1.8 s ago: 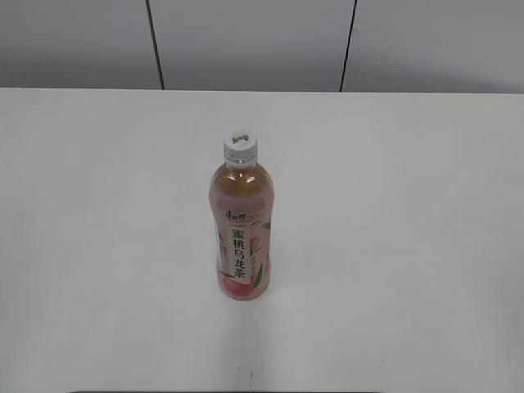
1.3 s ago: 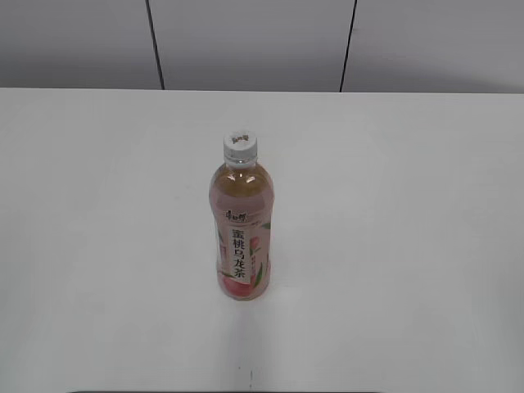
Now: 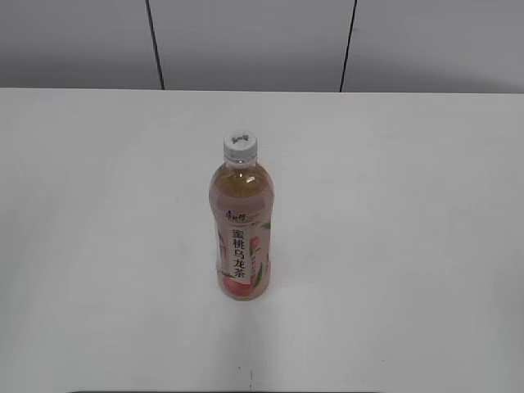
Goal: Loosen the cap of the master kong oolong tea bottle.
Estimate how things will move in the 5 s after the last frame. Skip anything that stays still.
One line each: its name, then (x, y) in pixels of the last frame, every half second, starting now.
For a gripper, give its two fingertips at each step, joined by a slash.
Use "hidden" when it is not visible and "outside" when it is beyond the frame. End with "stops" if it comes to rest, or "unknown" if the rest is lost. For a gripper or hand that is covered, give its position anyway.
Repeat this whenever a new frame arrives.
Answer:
robot's left gripper: outside outside (8, 60)/(39, 63) (21, 78)/(68, 81) (23, 140)/(69, 148) (107, 178)/(138, 207) (149, 164)/(169, 197) (176, 181)/(193, 215) (228, 172)/(245, 207) (242, 177)/(259, 210) (257, 183)/(273, 218)

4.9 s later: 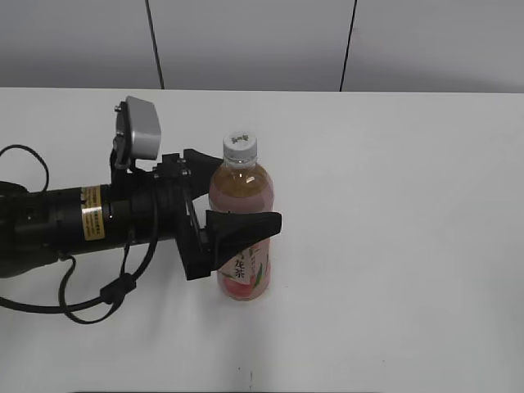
robot's right gripper: outside outside outside outside outside outside outside outside (281, 23)/(316, 19) (219, 60)/(264, 53) (200, 117)/(244, 104)

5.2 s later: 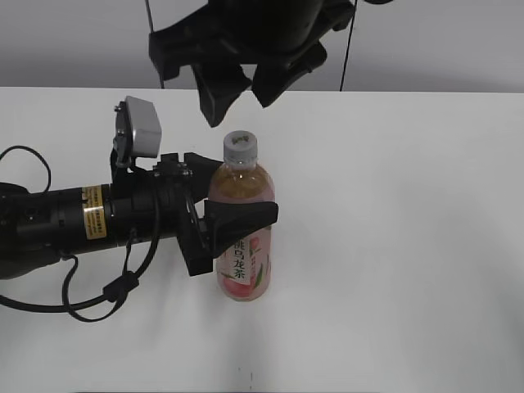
robot's right gripper: (217, 113)/(258, 97) (219, 111)/(260, 99) (231, 152)/(270, 138) (226, 163)/(263, 150) (217, 140)/(254, 129) (220, 142)/(263, 127) (218, 147)/(254, 134) (226, 145)/(250, 135) (230, 150)/(245, 132) (240, 152)/(235, 129) (248, 151)/(228, 131)

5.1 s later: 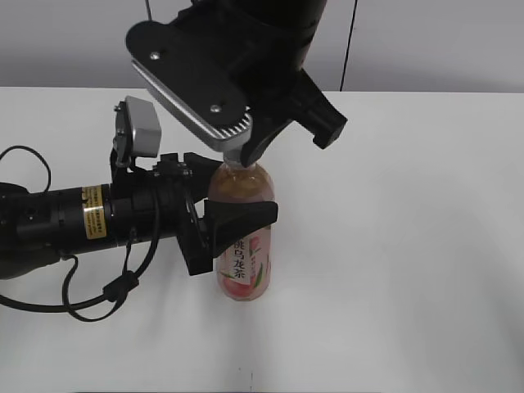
robot's right gripper: (250, 150)/(227, 132) (254, 146)/(225, 135) (270, 143)/(226, 123) (258, 153)/(220, 112) (233, 135)/(246, 90) (218, 127)/(259, 97) (232, 160)/(270, 133) (221, 158)/(259, 132) (221, 164)/(257, 137) (233, 150)/(252, 134) (237, 153)/(251, 135)

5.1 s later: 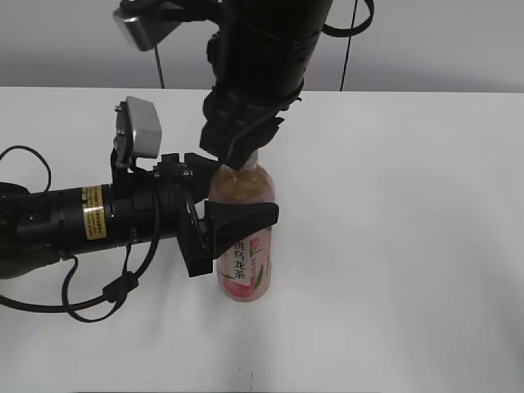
white bottle cap: (242, 146) (242, 147) (241, 146) (241, 145) hidden hidden hidden (477, 223) (455, 248) (442, 261) (440, 262)
robot's right gripper: (239, 154)/(249, 134) (253, 155)/(237, 133) (259, 148)/(231, 137) (260, 142)/(231, 136) (274, 117)/(245, 109) (381, 62)/(377, 40) (467, 142)/(483, 133) (467, 227)/(485, 220) (444, 246)/(463, 240) (449, 250)/(489, 239) outside

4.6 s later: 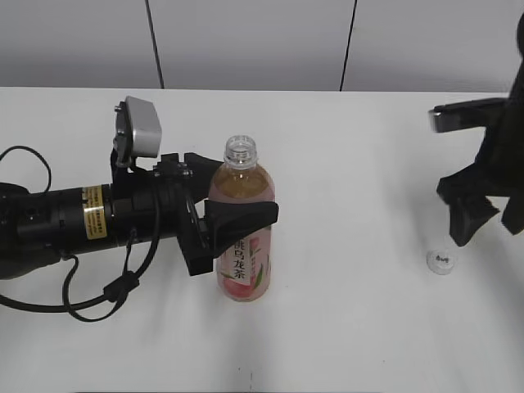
robot's left gripper: (257, 183)/(271, 210) (257, 183)/(270, 209) (254, 178)/(272, 212) (256, 180)/(273, 215) (254, 145)/(272, 181) (247, 104)/(265, 140) (197, 39)/(221, 81) (174, 28)/(195, 80) (165, 33)/(188, 77) (60, 45)/(100, 49) outside
robot's right gripper: (461, 237)/(504, 227) outside outside stops

